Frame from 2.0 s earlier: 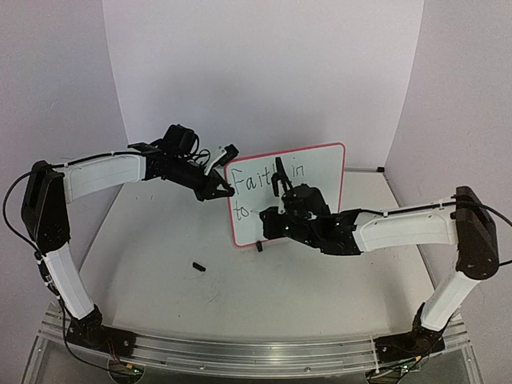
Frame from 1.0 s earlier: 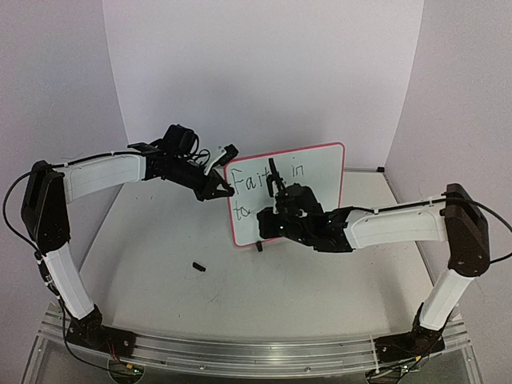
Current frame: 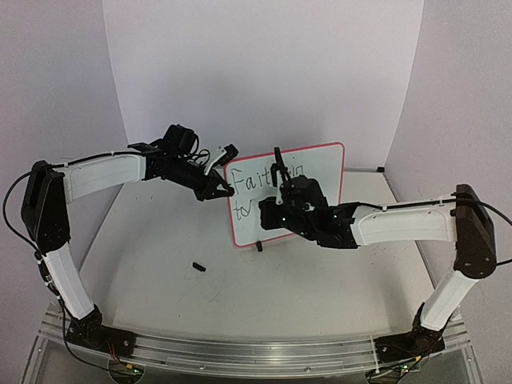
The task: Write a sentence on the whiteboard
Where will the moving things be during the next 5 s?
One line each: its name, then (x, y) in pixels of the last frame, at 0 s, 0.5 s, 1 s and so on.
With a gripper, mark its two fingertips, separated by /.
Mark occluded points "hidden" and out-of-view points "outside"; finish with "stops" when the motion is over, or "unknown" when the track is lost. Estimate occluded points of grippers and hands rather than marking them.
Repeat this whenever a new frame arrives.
whiteboard marker: (262, 203) (263, 206) (263, 213) (263, 214) (266, 206) (267, 206) (270, 211) (270, 214) (275, 212) (281, 209) (280, 204)
right gripper: (258, 206)/(262, 201) (260, 208)/(263, 203) (261, 214)/(264, 210) (261, 216)/(264, 211) (263, 208)/(266, 204) (265, 208)/(268, 204) (268, 213)/(271, 208) (267, 215)/(271, 211) (272, 214)/(275, 209) (278, 211)/(280, 206) (278, 206)/(280, 201)

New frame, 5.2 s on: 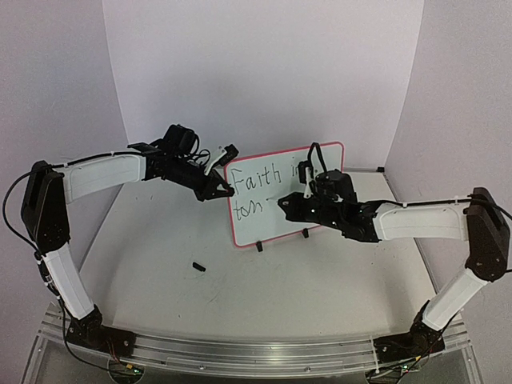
whiteboard marker: (280, 202) (281, 206) (281, 207) (282, 204) (282, 202) (282, 200) (284, 200) (287, 202) (287, 203) (287, 203) (291, 201)
right gripper: (278, 204)/(280, 199) (278, 208)/(280, 203) (278, 209)/(281, 204) (279, 207)/(281, 202) (280, 204)/(282, 199) (280, 202)/(282, 198) (281, 202)/(284, 197) (284, 204)/(287, 199) (285, 205)/(287, 200) (285, 205)/(287, 201) (289, 203)/(291, 198)

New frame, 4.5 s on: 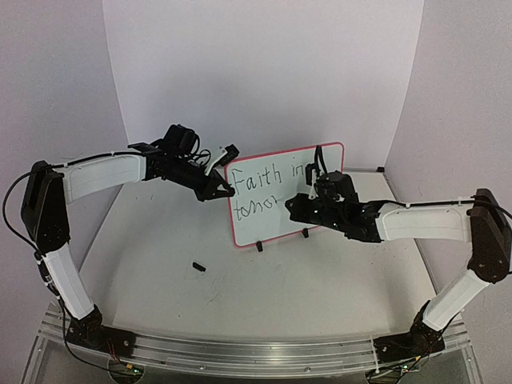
whiteboard marker: (287, 203) (291, 201) (294, 199) (293, 196) (293, 193) (294, 197) (295, 204) (295, 201) (295, 198) (297, 195) (298, 194)
right gripper: (285, 206)/(287, 201) (288, 203)/(291, 199) (291, 201)/(294, 196) (291, 198)/(293, 193) (290, 195)/(293, 191) (292, 199)/(294, 195) (293, 207)/(295, 202) (293, 204)/(295, 199) (293, 200)/(295, 195) (294, 197)/(297, 192) (296, 196)/(299, 192)

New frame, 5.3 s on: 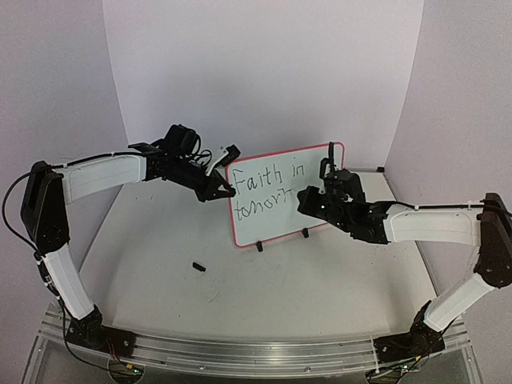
whiteboard marker: (299, 194) (302, 193) (305, 195) (307, 196) (307, 197) (307, 198) (306, 199) (305, 197) (306, 193) stops
right gripper: (297, 196)/(299, 191) (299, 195)/(302, 191) (303, 197)/(305, 192) (304, 199)/(307, 194) (305, 200)/(307, 195) (304, 201)/(307, 196) (304, 201)/(306, 196) (302, 199)/(305, 195) (303, 196)/(306, 191) stops

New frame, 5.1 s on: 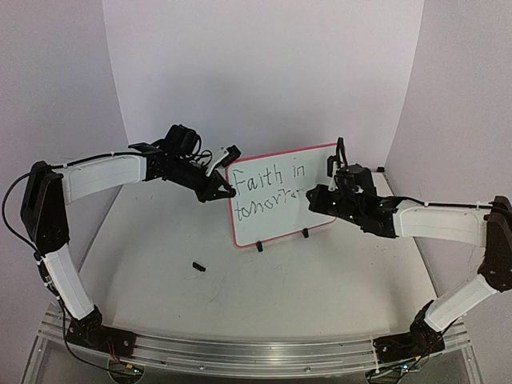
whiteboard marker: (308, 194) (310, 196) (311, 195) (313, 192) (313, 194) (314, 196) (316, 196) (317, 192) (320, 188) stops
right gripper: (306, 196)/(308, 191) (307, 198)/(310, 194) (309, 196)/(311, 192) (310, 194)/(313, 190) (310, 195)/(313, 191) (311, 198)/(314, 194) (313, 198)/(316, 194) (315, 194)/(318, 190) (317, 190)/(321, 186) stops

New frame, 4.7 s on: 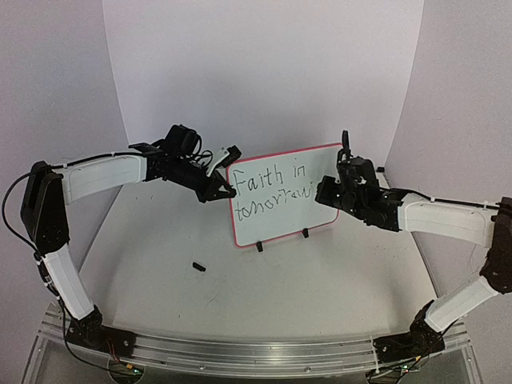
whiteboard marker: (319, 186) (319, 185) (320, 184) (323, 183) (328, 183) (326, 184) (326, 186) (326, 189) (326, 192) (326, 195) (311, 206)
right gripper: (317, 187)/(320, 183) (317, 187)/(320, 183) (318, 186)/(321, 182) (321, 185)/(324, 181) (325, 185)/(329, 181) (324, 186)/(327, 182) (323, 188)/(326, 183) (323, 191)/(326, 186) (324, 195)/(326, 190) (324, 198)/(326, 193) (309, 209)/(311, 204)

